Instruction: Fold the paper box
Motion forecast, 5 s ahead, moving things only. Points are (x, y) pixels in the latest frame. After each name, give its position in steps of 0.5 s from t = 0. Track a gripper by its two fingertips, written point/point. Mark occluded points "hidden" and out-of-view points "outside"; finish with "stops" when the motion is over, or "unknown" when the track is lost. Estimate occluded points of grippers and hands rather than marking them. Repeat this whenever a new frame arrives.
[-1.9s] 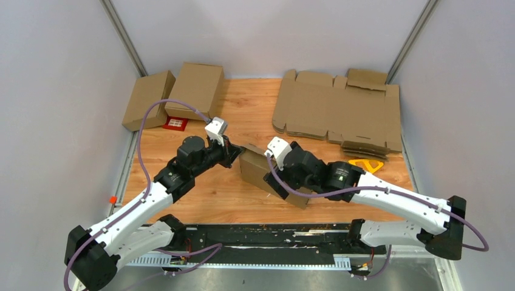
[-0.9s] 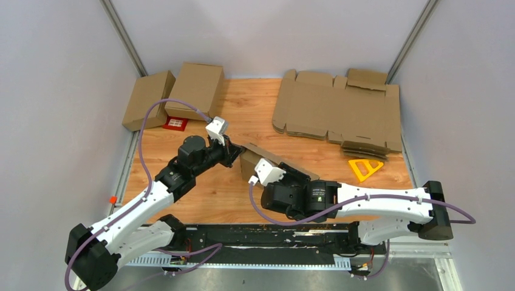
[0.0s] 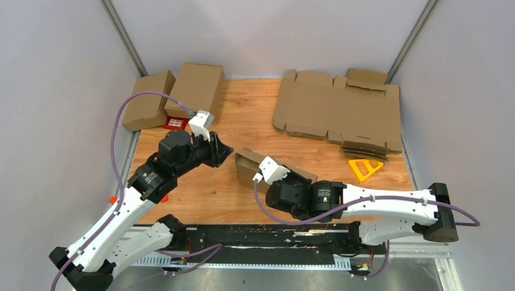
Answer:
robot's left gripper: (229, 147)/(233, 148) (243, 152)/(243, 152) stops
robot's right gripper: (290, 176)/(293, 173) (290, 177)/(293, 173) (282, 184)/(298, 165) (278, 194)/(293, 172) (292, 186)/(293, 185) (293, 195)/(294, 194) (303, 194)/(303, 193) (303, 191)/(303, 190) (302, 199)/(303, 198) stops

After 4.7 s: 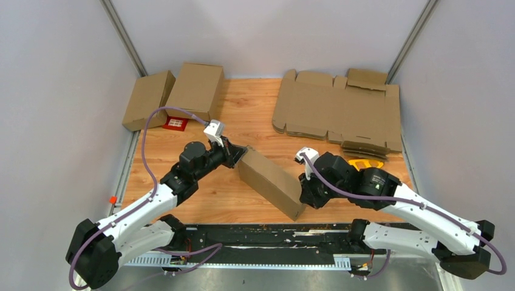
brown paper box with folding lid: (273, 182) (272, 182) (270, 182) (273, 177) (274, 175) (274, 175) (273, 175) (238, 124) (213, 89) (200, 72) (201, 76)
robot's left gripper: (246, 150)/(246, 150) (246, 149)/(246, 149) (243, 148)/(243, 148) (241, 152)/(241, 152) (243, 149)/(243, 149) (243, 149)/(243, 149) (223, 150)/(229, 151) (189, 149)/(198, 151) (173, 150)/(183, 152) (176, 150)/(185, 152) (188, 150)/(197, 151)
robot's right gripper: (301, 200)/(301, 199) (301, 198)/(302, 198) (300, 201)/(300, 200) (299, 201)/(300, 200) (288, 192)/(307, 172) (280, 185)/(297, 166) (277, 179)/(289, 167) (251, 128)/(263, 127) (214, 77)/(220, 84) (221, 77)/(234, 89) (251, 68)/(263, 75)

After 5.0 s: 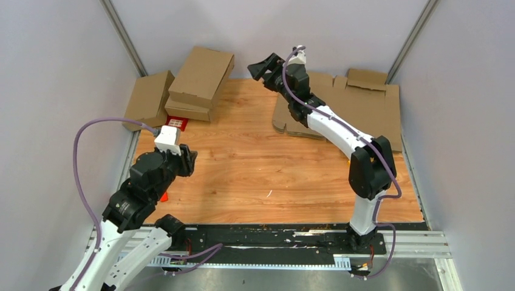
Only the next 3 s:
robot's left gripper: (187, 150)/(196, 151) (189, 151)/(200, 153) (187, 152)/(198, 154) (196, 154)/(213, 159) (205, 160)/(225, 162) (188, 154)/(211, 154) (186, 154)/(209, 153)
robot's right gripper: (250, 67)/(263, 74) (241, 85)/(241, 85) (219, 101)/(220, 101) (266, 89)/(269, 89) (305, 135)/(329, 135) (320, 146)/(344, 150) (325, 145)/(347, 154)

